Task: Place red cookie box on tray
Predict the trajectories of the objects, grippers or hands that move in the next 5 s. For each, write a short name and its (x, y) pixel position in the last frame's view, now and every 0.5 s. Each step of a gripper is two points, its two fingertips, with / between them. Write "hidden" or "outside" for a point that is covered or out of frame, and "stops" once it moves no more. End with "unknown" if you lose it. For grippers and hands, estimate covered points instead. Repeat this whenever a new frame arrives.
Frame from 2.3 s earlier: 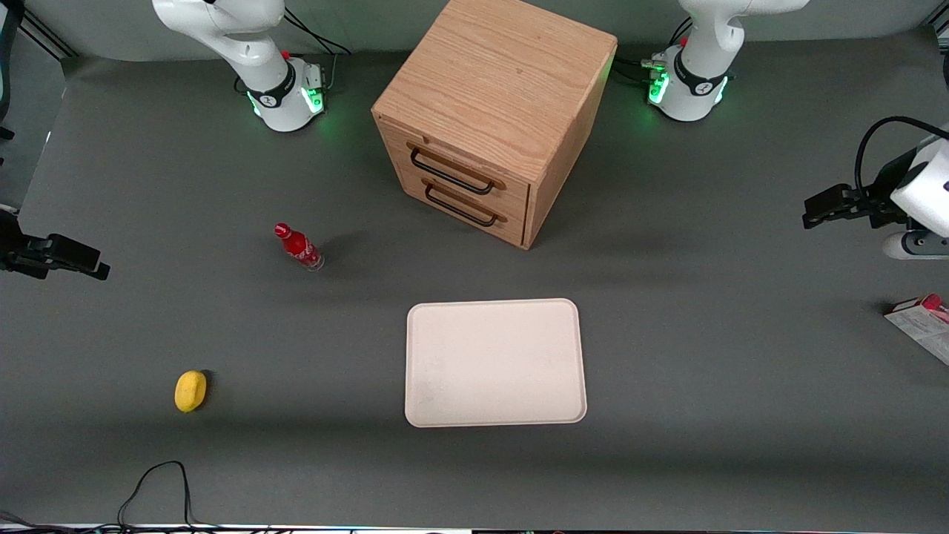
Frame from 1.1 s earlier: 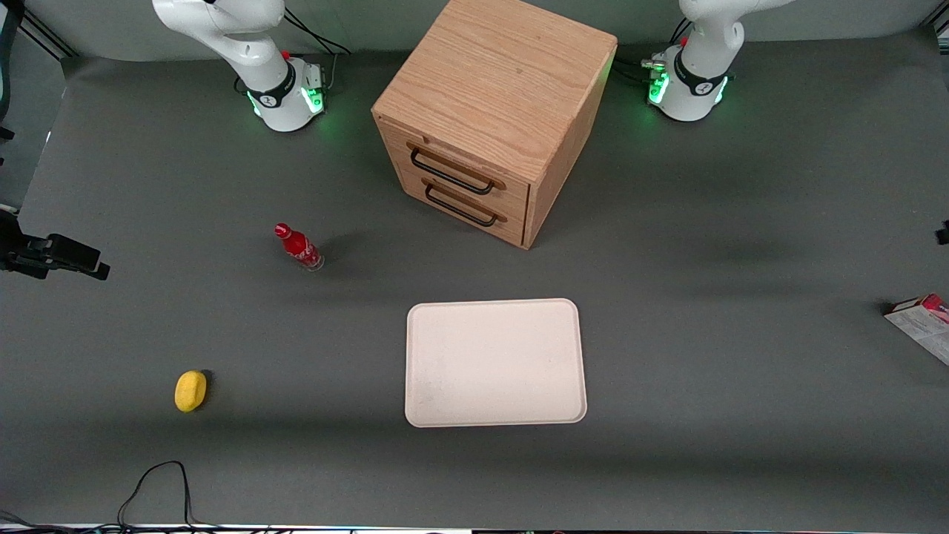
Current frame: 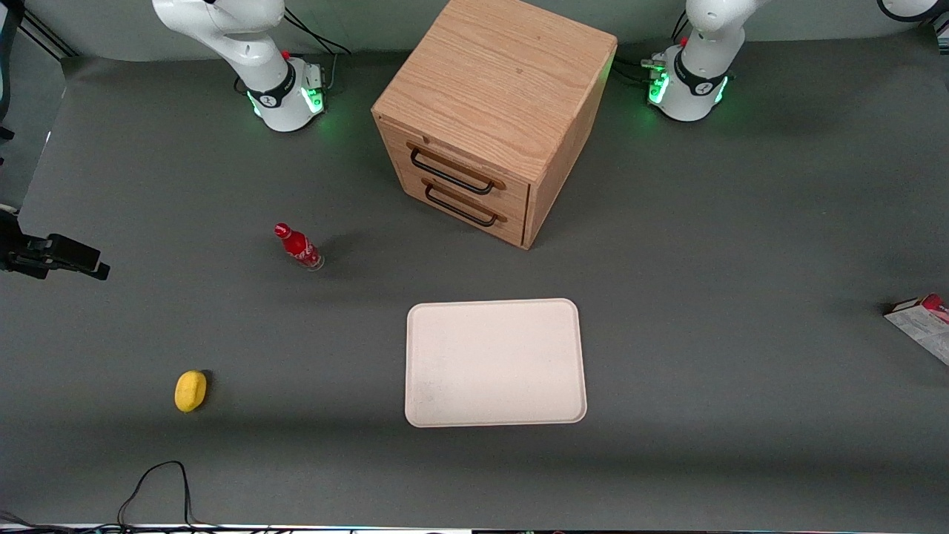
red and white cookie box: (931, 331) (931, 331) (931, 331) (931, 331) (931, 331) (931, 331) (938, 325) (947, 317) hidden hidden (827, 298)
gripper: outside outside outside outside outside outside outside outside outside outside (845, 303)/(846, 303)

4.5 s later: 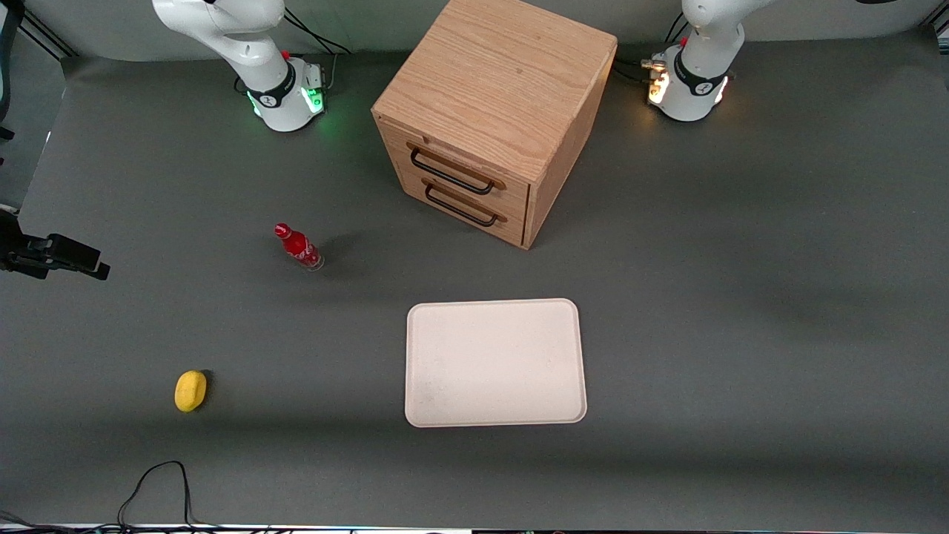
red and white cookie box: hidden (827, 298) (696, 292) (598, 296) (581, 319) (569, 339) (564, 347) stops
gripper: outside (867, 303)/(869, 303) (662, 286)/(663, 286) (590, 268)/(592, 268) (571, 317)/(572, 317) (566, 335)/(567, 335) (563, 349)/(564, 348) (562, 356)/(564, 356) (555, 350)/(590, 346) (588, 284)/(644, 278) (699, 244)/(761, 239)

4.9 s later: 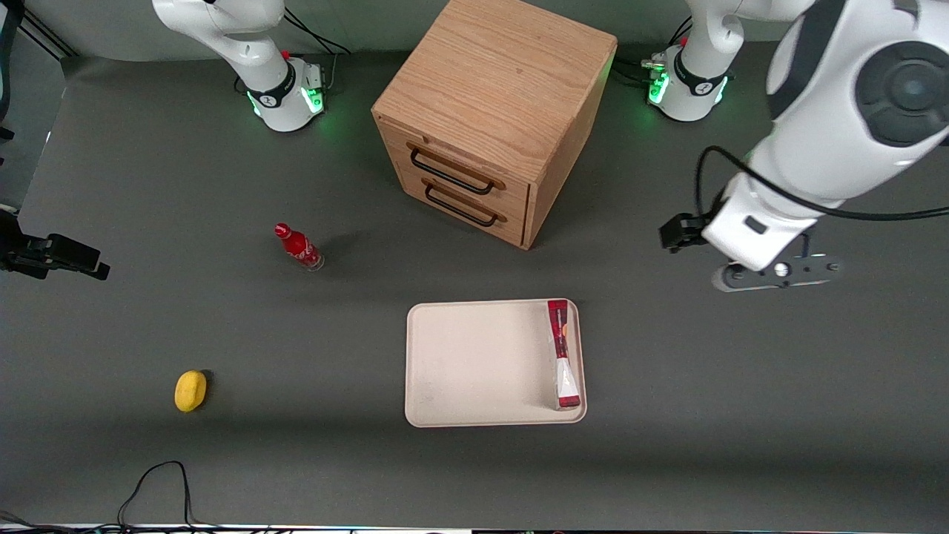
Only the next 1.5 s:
gripper: (673, 248)/(735, 241) (766, 235)/(828, 232) (809, 239)/(872, 237) (806, 242)/(868, 240)

